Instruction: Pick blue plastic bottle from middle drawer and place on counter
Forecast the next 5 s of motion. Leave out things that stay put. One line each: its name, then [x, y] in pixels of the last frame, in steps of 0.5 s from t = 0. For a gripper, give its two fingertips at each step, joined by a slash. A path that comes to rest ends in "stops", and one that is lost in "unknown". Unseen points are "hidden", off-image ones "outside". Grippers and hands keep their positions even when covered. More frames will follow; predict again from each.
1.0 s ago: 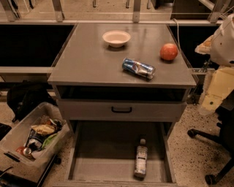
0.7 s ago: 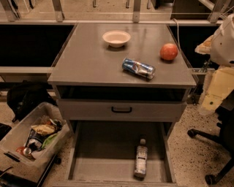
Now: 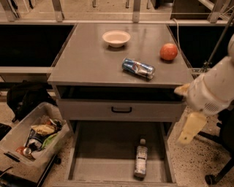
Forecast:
white gripper with yellow fingers: [175, 91]/[180, 144] [159, 120]/[161, 166] [148, 141]/[148, 180] [144, 148]/[144, 184] [141, 153]/[141, 186] [142, 153]/[140, 186] [144, 151]/[138, 186] [145, 148]/[133, 183] [147, 145]/[133, 181] [149, 145]/[132, 177] [151, 145]/[132, 174]

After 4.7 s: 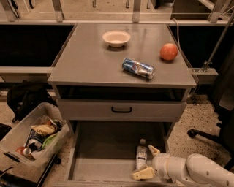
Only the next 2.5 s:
white gripper with yellow fingers: [149, 145]/[132, 176] [152, 145]/[131, 173] [154, 145]/[131, 170] [156, 146]/[130, 168] [159, 145]/[131, 165] [158, 145]/[130, 165]

